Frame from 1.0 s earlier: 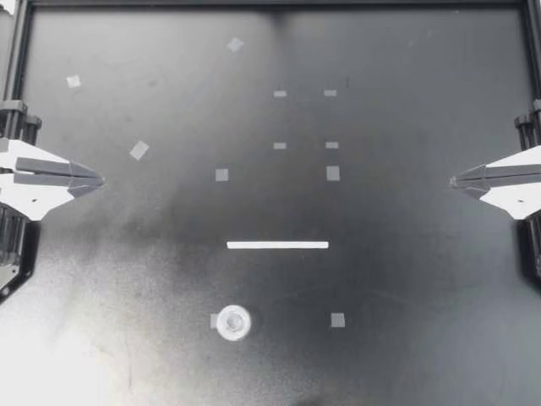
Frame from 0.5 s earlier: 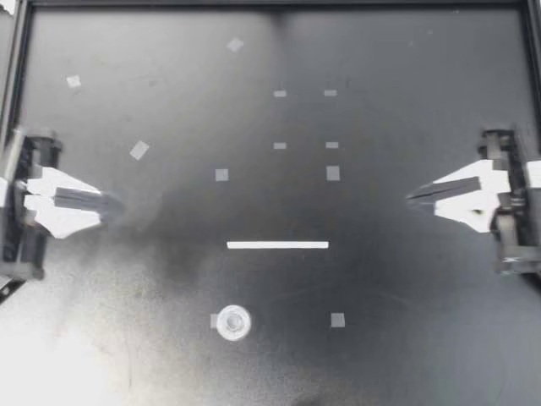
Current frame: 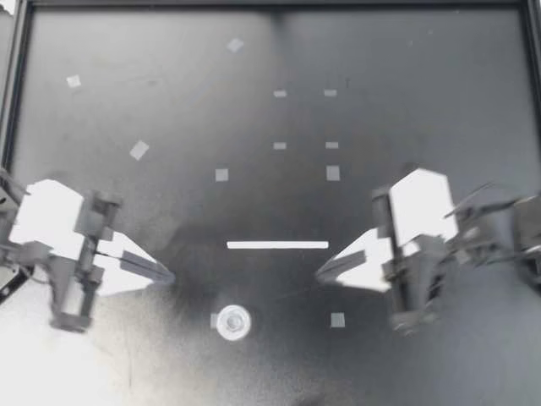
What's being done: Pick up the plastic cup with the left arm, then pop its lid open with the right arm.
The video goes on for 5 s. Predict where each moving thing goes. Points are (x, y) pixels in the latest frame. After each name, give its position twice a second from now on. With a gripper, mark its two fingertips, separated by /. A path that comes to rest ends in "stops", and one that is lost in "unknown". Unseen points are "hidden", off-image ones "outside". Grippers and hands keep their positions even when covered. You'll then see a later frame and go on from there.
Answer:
clear plastic cup: (234, 322) (234, 322) (234, 322) (234, 323) (238, 325) (242, 327) (242, 328) (238, 315) (226, 261) (222, 249) (221, 250)
clear round plastic lid: (233, 323) (233, 323) (233, 323) (235, 324) (244, 326) (251, 327) (251, 328) (246, 315) (229, 260) (214, 288) (201, 340)
robot's left gripper: (166, 277)/(165, 279) (195, 291)/(189, 327) (208, 294)/(203, 336) (220, 301)/(214, 344) (227, 303)/(221, 345) (236, 305)/(231, 347) (240, 312)/(237, 344) (235, 314)/(232, 334) (215, 235)/(216, 259) (221, 238)/(222, 262) (221, 239)/(221, 263)
robot's right gripper: (324, 271)/(324, 271) (270, 302)/(270, 302) (250, 312)/(250, 312) (244, 315)/(244, 315) (251, 315)/(251, 315) (256, 315)/(256, 315) (256, 316)/(256, 316) (286, 305)/(287, 305) (282, 275)/(276, 255) (262, 246)/(256, 233) (313, 217)/(282, 195)

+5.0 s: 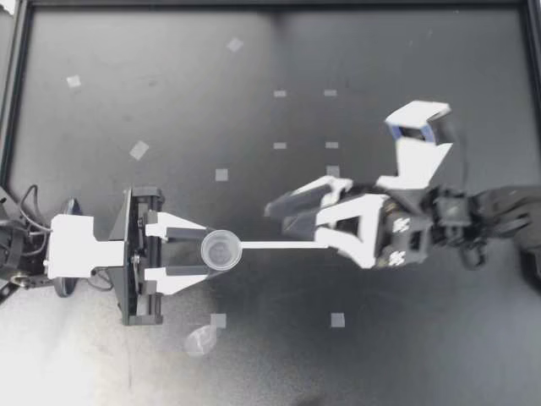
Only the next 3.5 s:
clear plastic cup: (221, 250) (221, 248) (222, 251) (222, 251) (222, 252) (222, 258) (220, 264) (219, 265)
clear round plastic lid: (201, 340) (175, 347) stops
robot's left gripper: (221, 239)/(221, 263) (220, 240)/(221, 263) (221, 243)/(221, 266) (221, 244)/(221, 267) (221, 243)/(221, 266) (221, 247)/(221, 271) (219, 251)/(218, 275) (219, 253)/(218, 277)
robot's right gripper: (313, 217)/(282, 195) (308, 266)/(298, 198) stops

